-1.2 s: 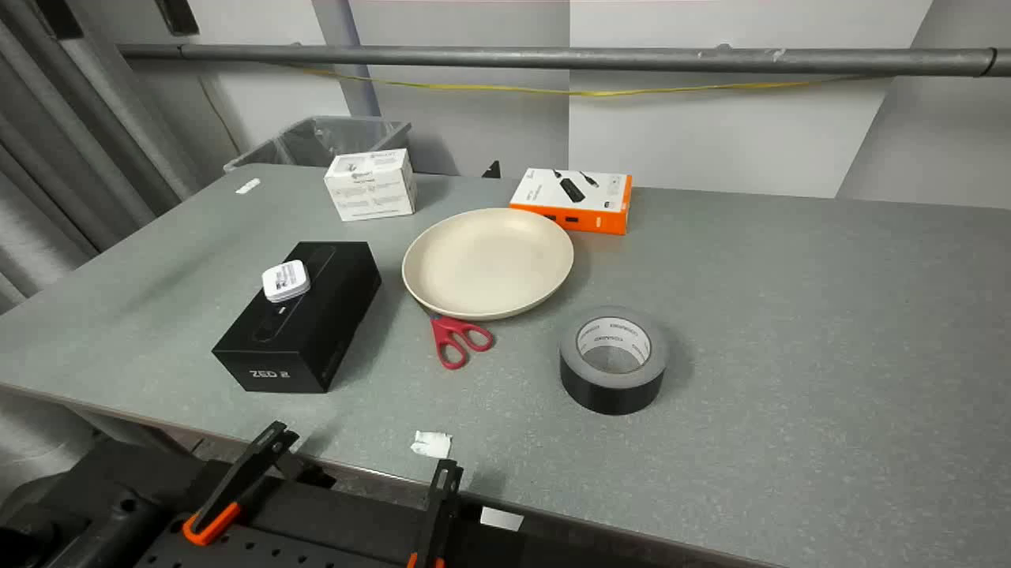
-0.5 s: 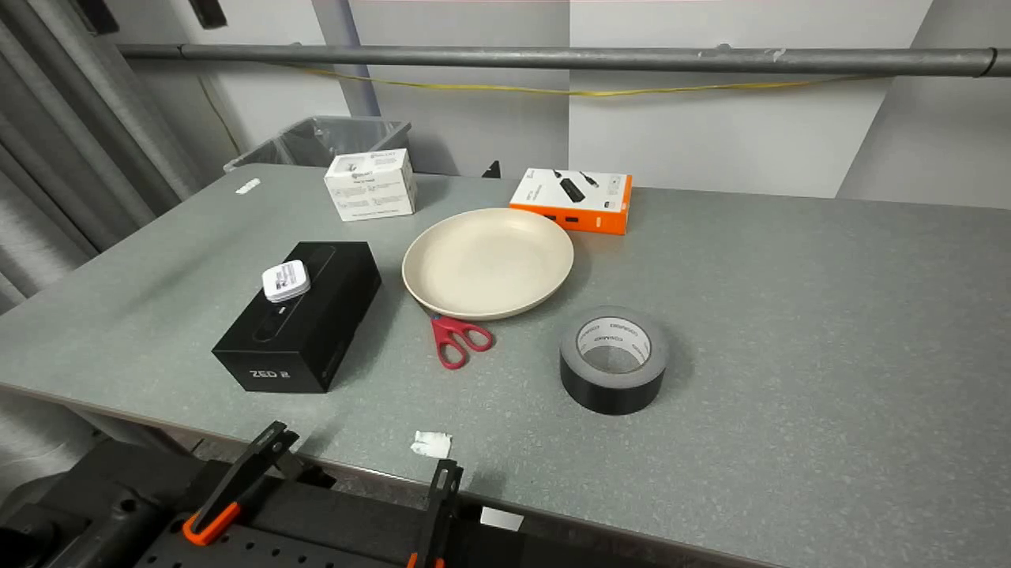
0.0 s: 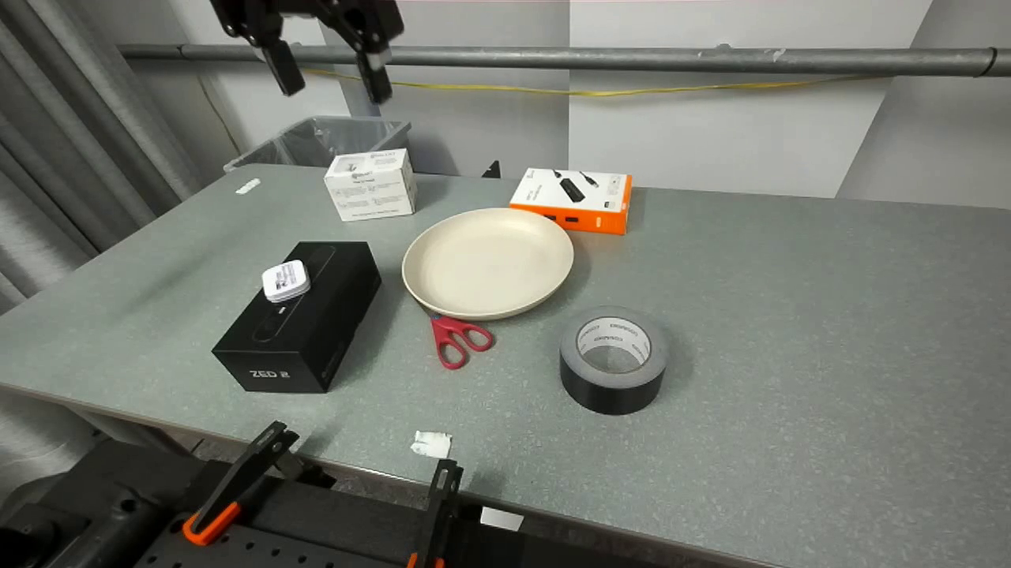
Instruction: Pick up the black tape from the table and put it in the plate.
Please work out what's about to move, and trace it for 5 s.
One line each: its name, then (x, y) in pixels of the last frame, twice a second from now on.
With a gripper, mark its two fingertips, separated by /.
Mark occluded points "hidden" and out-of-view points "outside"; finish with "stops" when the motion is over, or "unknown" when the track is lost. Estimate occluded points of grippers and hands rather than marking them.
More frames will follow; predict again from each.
black tape roll: (613, 360) (613, 360) (613, 360) (613, 360) (613, 360) (613, 360) (613, 360) (613, 360) (615, 354) (634, 311) (576, 261)
robot gripper: (294, 92)/(379, 101) (415, 182)/(490, 228) (421, 192)/(496, 237) (484, 218)/(564, 251) (519, 238)/(596, 270) (543, 254)/(616, 289) (553, 282)/(612, 318) (567, 311)/(616, 343) (580, 321)/(607, 346) (593, 282)/(613, 303) (535, 240)/(552, 257)

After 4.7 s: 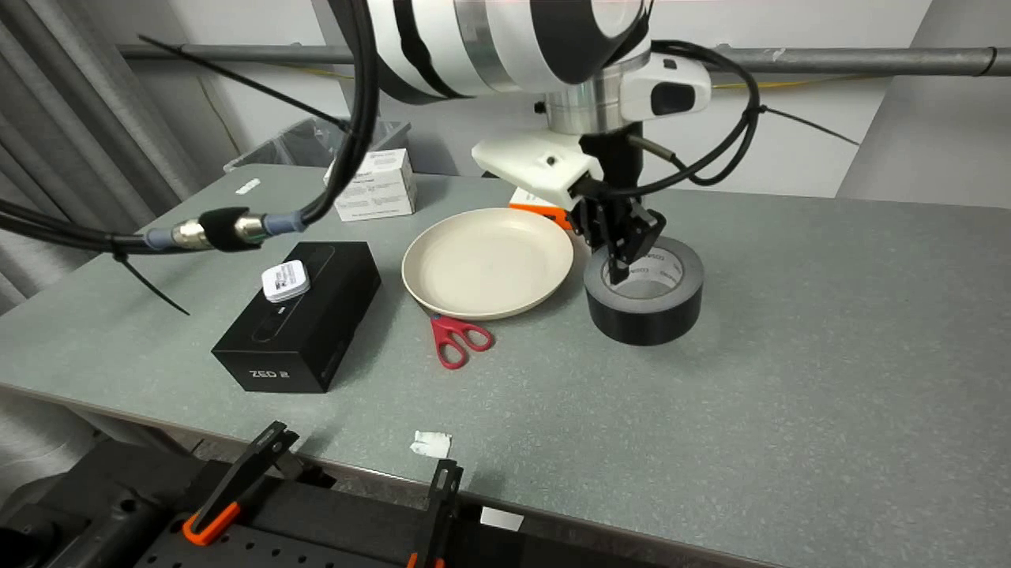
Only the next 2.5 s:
black tape roll: (643, 290) (521, 238) (452, 219) (474, 229) (480, 239) (486, 249)
robot gripper: (599, 263)/(616, 282) (483, 221)/(499, 237) (417, 206)/(431, 220) (442, 217)/(456, 229) (444, 223)/(474, 237) (446, 230)/(492, 245)

